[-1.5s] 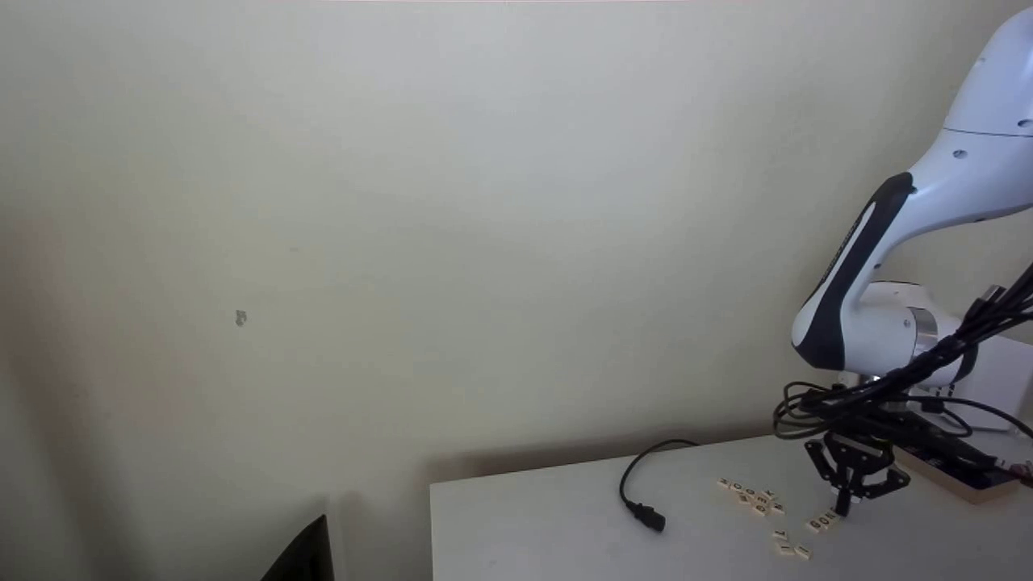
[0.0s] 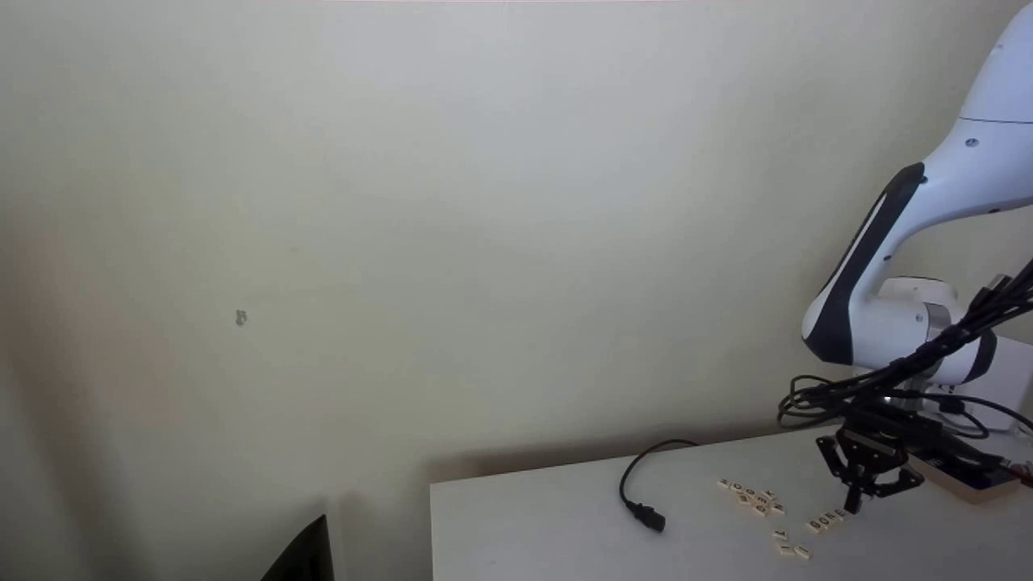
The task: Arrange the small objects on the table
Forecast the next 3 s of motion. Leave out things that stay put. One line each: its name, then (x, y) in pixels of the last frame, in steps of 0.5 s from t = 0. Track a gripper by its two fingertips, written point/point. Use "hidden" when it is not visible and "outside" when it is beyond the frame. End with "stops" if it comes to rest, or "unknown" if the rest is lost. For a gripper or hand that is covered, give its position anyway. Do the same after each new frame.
gripper: (855, 512)/(854, 512) (852, 504)/(852, 504) (850, 500)/(849, 500) (865, 500)/(852, 497) (887, 486)/(842, 485) (895, 472)/(845, 481) (900, 460)/(856, 475)

